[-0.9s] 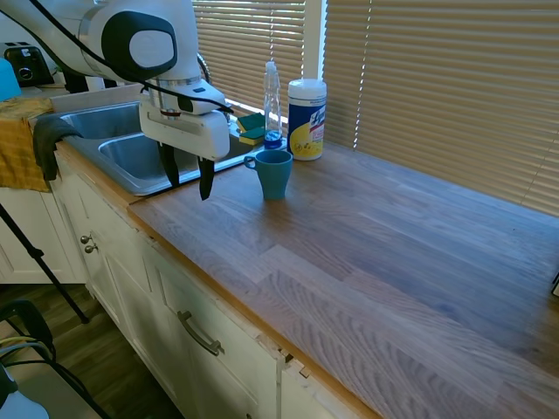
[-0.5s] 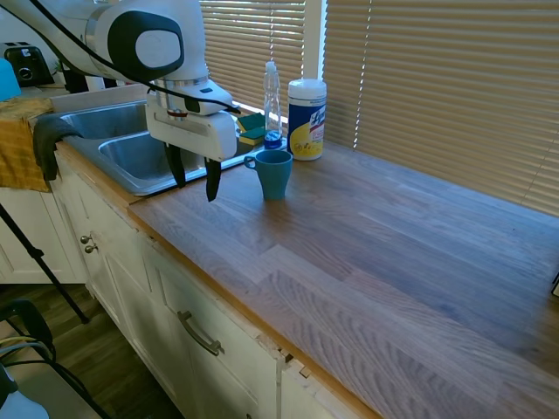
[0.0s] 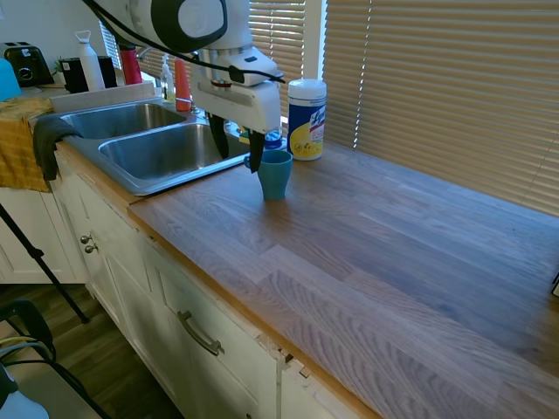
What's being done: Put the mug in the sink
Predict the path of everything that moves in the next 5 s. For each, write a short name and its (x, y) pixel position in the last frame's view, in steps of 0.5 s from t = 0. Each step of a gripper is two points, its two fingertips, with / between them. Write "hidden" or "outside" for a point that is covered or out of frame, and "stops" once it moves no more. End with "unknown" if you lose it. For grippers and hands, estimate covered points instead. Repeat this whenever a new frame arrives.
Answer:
teal mug: (272, 174) (272, 174) (272, 174) (272, 174) (272, 174) (271, 175) (250, 163) (201, 132) (181, 127) (182, 140) (194, 164)
gripper: (257, 169)/(230, 156) (286, 159)/(262, 144) (298, 173)/(276, 158) (298, 192)/(277, 177) (292, 197)/(277, 185) (286, 196)/(279, 191) (270, 183)/(270, 183) (214, 144)/(214, 143) (183, 134)/(183, 134) (193, 151)/(193, 150) (206, 174)/(206, 174)

